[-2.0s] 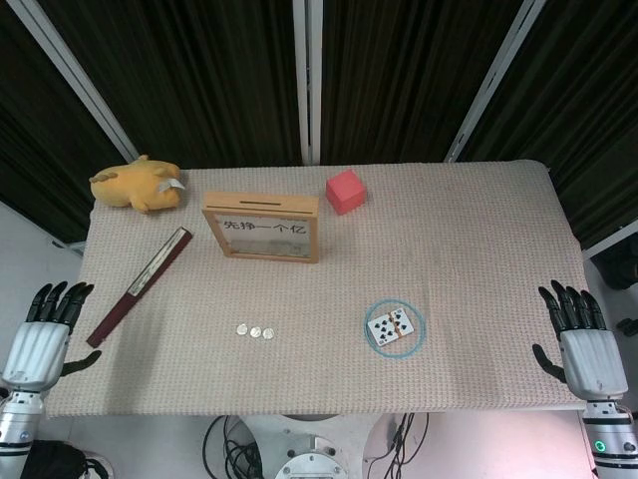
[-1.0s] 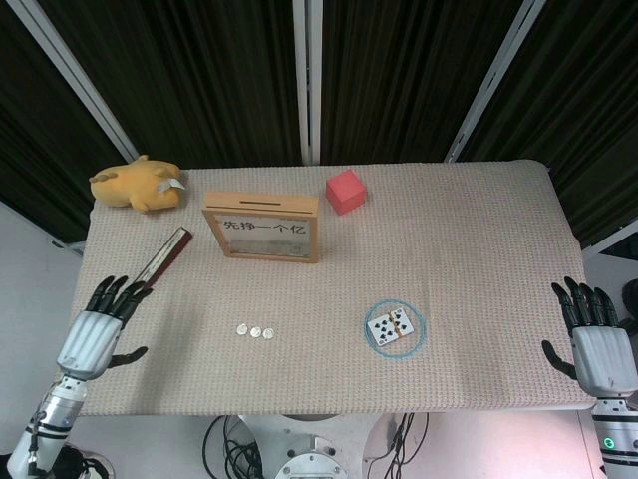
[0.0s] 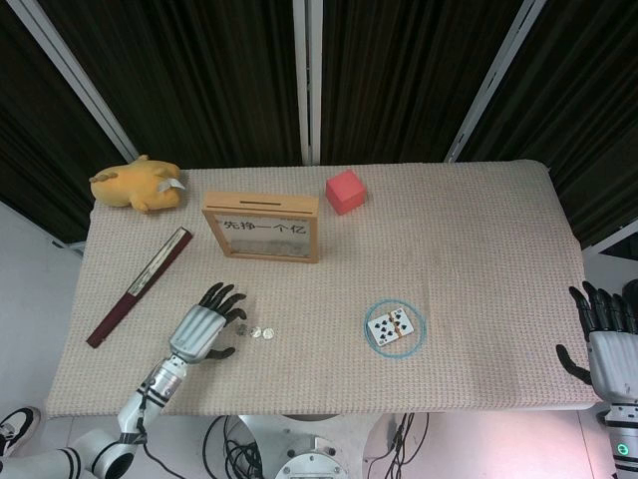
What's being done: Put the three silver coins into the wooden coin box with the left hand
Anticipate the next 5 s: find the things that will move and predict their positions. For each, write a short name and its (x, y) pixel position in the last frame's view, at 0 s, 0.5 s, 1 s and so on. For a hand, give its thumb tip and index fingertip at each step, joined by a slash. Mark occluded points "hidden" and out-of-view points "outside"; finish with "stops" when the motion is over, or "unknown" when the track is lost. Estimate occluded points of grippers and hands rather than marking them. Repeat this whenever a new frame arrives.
left robot hand: (234, 349)/(245, 318) (236, 342)/(241, 321) (239, 341)/(242, 324) (240, 337)/(243, 327) (239, 335)/(242, 326) (240, 336)/(246, 330) (243, 336)/(248, 328) (245, 334)/(248, 325) stops

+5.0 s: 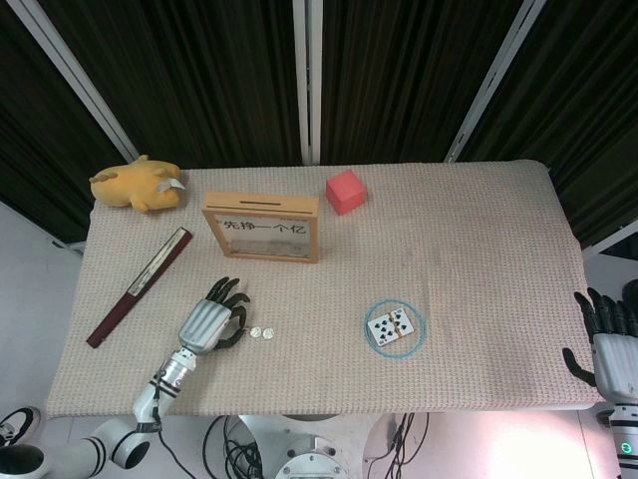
silver coin: (243, 328) (241, 318) (227, 275) (238, 213) (252, 198) (253, 204) hidden hidden hidden hidden hidden
left robot hand: (242, 330)/(242, 325) (239, 320)/(238, 316) (224, 278)/(222, 273) (236, 215)/(234, 210) (251, 199)/(250, 193) (253, 203)/(256, 191) (257, 222)/(271, 186) (250, 292)/(268, 242) (239, 356)/(257, 319) (248, 356)/(263, 327) (247, 348)/(256, 327)
right robot hand: (565, 348)/(575, 292) (567, 346)/(579, 290) (564, 345)/(574, 288) (556, 344)/(565, 287) (560, 345)/(571, 288) (562, 344)/(573, 287) (566, 341)/(579, 285) (569, 338)/(582, 283) (570, 342)/(584, 286) (575, 344)/(589, 288) (574, 345)/(589, 288)

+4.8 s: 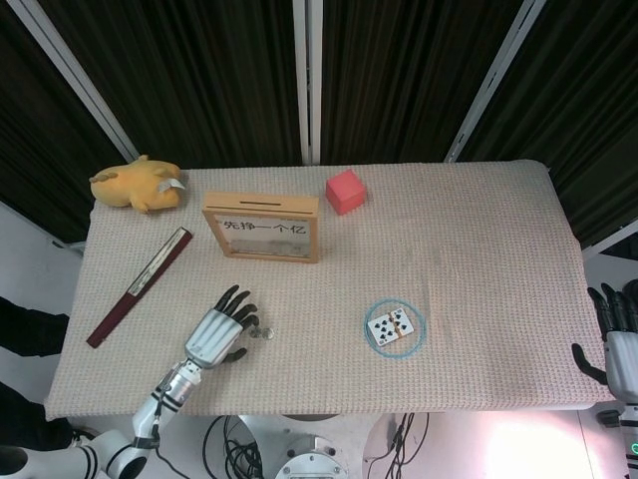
silver coin: (255, 332) (255, 332) (255, 332) (255, 332) (255, 332) (255, 332) (255, 332) (255, 331) (255, 330) (255, 330) (247, 314)
left robot hand: (246, 349)/(257, 325) (247, 346)/(255, 328) (250, 344)/(257, 330) (251, 342)/(257, 330) (251, 341)/(258, 331) (253, 339)/(259, 330) (255, 338)/(260, 327) (256, 337)/(261, 324) (255, 334)/(258, 324) (254, 332)/(255, 325) (245, 315)/(245, 310)

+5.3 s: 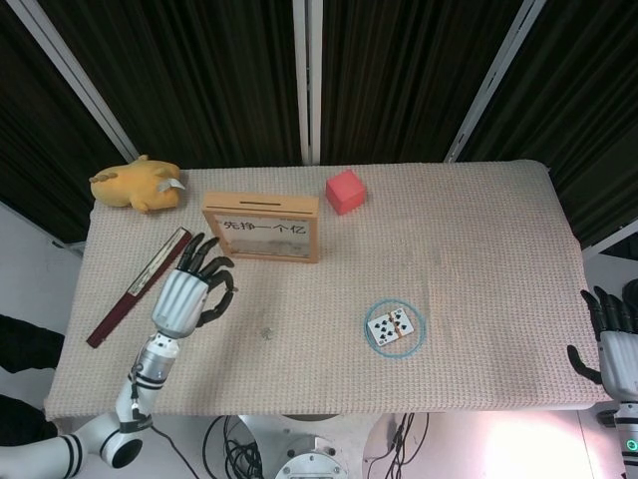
silver coin: (234, 290) (231, 212) (245, 198) (253, 201) (256, 203) (258, 207) (259, 207) hidden hidden hidden hidden
left robot hand: (231, 292)/(230, 287) (228, 215)/(226, 209) (243, 199)/(243, 194) (251, 202)/(251, 197) (254, 204)/(253, 199) (256, 208)/(255, 203) (256, 208)/(258, 203) (267, 226)/(273, 201) (266, 280)/(280, 237) (254, 341)/(272, 305) (260, 351)/(276, 323)

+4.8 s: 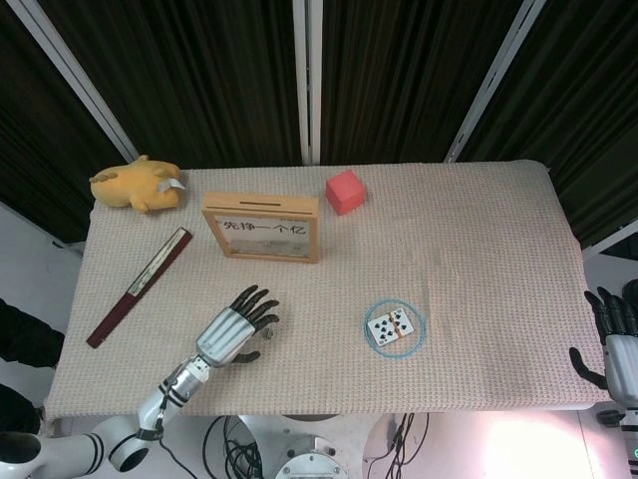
silver coin: (268, 333) (268, 333) (268, 333) (268, 333) (268, 333) (268, 336) (267, 336) (268, 336) (269, 336) (263, 325) (229, 264)
left robot hand: (260, 353)/(278, 320) (260, 348)/(273, 326) (260, 345)/(270, 329) (261, 343)/(270, 330) (262, 341)/(271, 330) (265, 339)/(270, 332) (266, 340)/(270, 330) (268, 341)/(270, 331) (269, 338)/(269, 333) (261, 326)/(260, 322) (226, 267)/(224, 262)

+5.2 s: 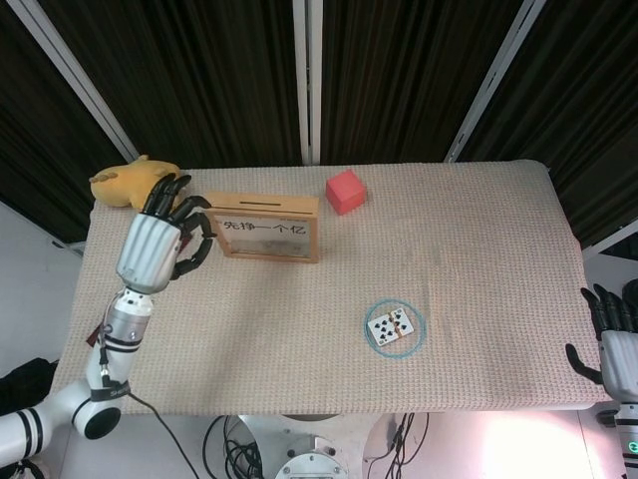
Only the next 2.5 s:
silver coin: (212, 236) (232, 197) (245, 200) (252, 202) (255, 204) hidden
left robot hand: (209, 239)/(207, 234) (231, 199)/(229, 194) (244, 201)/(243, 196) (251, 203)/(249, 198) (252, 209)/(248, 186) (249, 215)/(244, 167)
right robot hand: (568, 344)/(582, 288) (574, 343)/(589, 287) (577, 345)/(593, 289) (580, 346)/(597, 291) (579, 345)/(595, 289) (575, 342)/(589, 286)

